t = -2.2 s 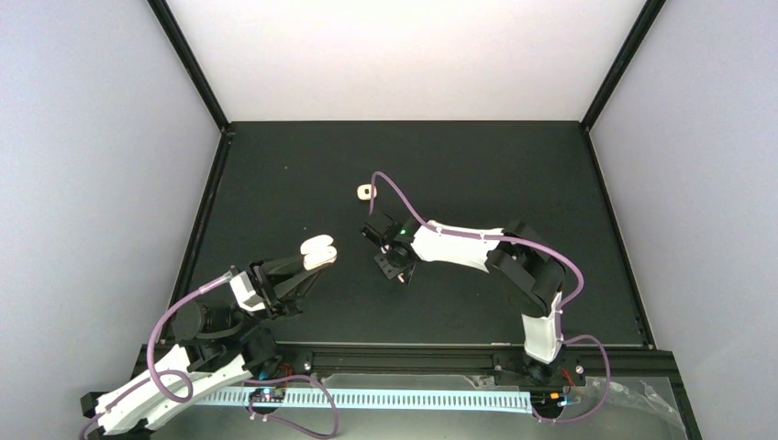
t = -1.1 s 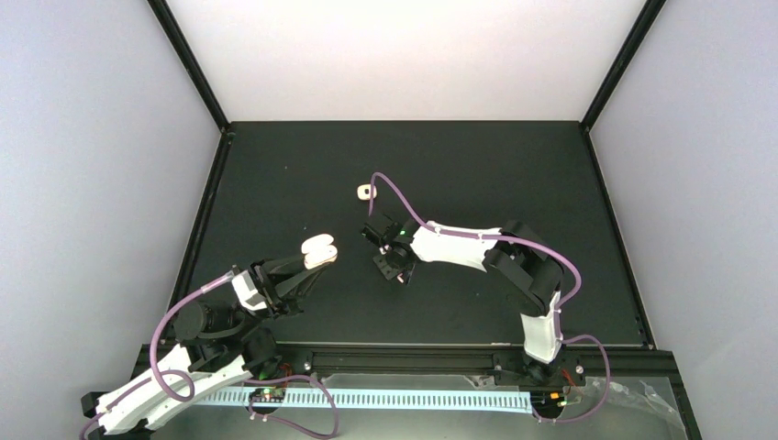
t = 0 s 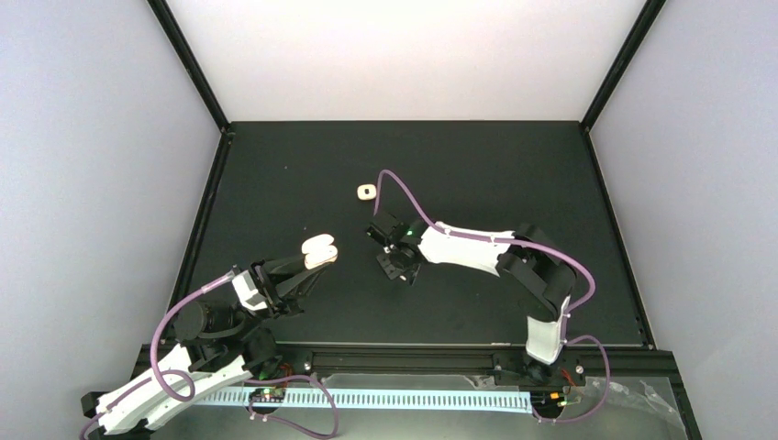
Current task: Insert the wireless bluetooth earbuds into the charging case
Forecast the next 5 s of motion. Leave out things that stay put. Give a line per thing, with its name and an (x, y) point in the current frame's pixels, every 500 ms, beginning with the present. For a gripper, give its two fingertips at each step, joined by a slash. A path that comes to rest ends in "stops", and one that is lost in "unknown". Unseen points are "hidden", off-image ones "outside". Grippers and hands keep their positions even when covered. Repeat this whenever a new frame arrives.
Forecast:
white charging case: (320, 252) (332, 245) (369, 213) (407, 200) (433, 200) (438, 214) (441, 220) (440, 221) (439, 221) (440, 218) (440, 214)
white earbud: (402, 277) (406, 218) (447, 190) (471, 197) (478, 208) (467, 219) (460, 221) stops
left gripper: (320, 253)/(329, 264) (332, 248)/(341, 259) (370, 216)/(378, 230) (409, 201)/(414, 217) (435, 201)/(438, 218) (439, 213)/(441, 232) (440, 218)/(442, 237) (438, 220)/(441, 239) (438, 219)/(440, 239) (439, 215)/(441, 236) (438, 211)/(440, 231)
right gripper: (400, 277)/(410, 283) (404, 216)/(408, 225) (448, 186)/(445, 195) (473, 191)/(467, 201) (480, 202)/(474, 213) (467, 213)/(463, 225) (460, 215)/(457, 227) stops

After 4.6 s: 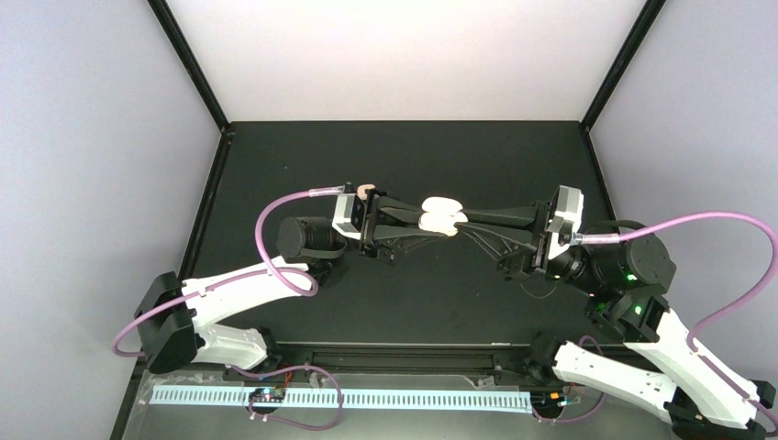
white charging case: (440, 216) (440, 213) (440, 212) (436, 210) (431, 209) (429, 210) (429, 210) (429, 210) (429, 211) (425, 218) (424, 222)
white earbud: (458, 219) (456, 219) (455, 218) (451, 217) (445, 216) (443, 217) (443, 218) (442, 218) (441, 218) (437, 225) (435, 230)
left gripper: (439, 214)/(441, 235) (438, 210)/(440, 230) (438, 210)/(440, 229) (435, 208)/(438, 227) (430, 209)/(433, 227) (427, 209)/(432, 227) (428, 209)/(432, 227) (428, 209)/(432, 227) (428, 210)/(432, 228) (424, 217)/(428, 236) (423, 222)/(426, 241)
right gripper: (459, 212)/(456, 225) (458, 209)/(453, 227) (457, 208)/(451, 231) (457, 210)/(451, 238) (478, 191)/(466, 220) (476, 184)/(457, 213) (469, 185)/(451, 216) (466, 186)/(449, 218) (458, 186)/(442, 220) (476, 179)/(458, 216) (471, 180)/(453, 218)

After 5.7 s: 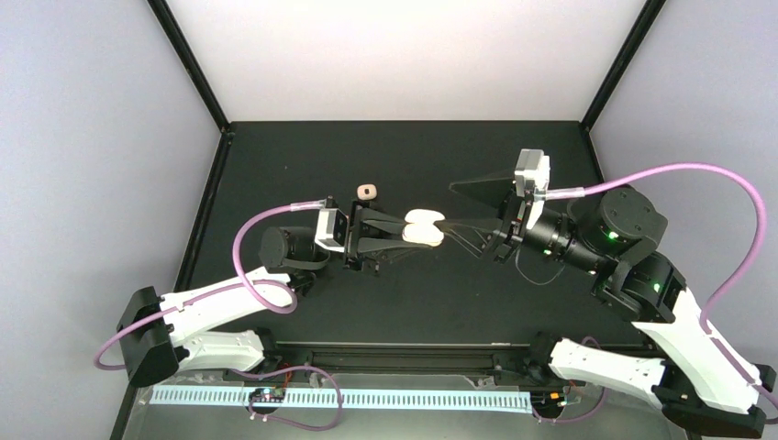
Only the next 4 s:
white charging case: (423, 227) (425, 233) (425, 233) (426, 243) (423, 243) (421, 206) (421, 206) (416, 211) (415, 210)
left gripper: (422, 226)/(425, 246) (423, 232)/(427, 252) (424, 232)/(428, 252) (425, 233)/(429, 254) (422, 233)/(425, 254) (418, 203)/(424, 214) (420, 199)/(426, 209) (417, 203)/(422, 214) (408, 201)/(415, 219)
right gripper: (450, 186)/(434, 222) (448, 189)/(435, 228) (454, 188)/(439, 229) (463, 171)/(442, 210) (457, 175)/(432, 204) (474, 209)/(443, 224) (476, 215)/(446, 228) stops

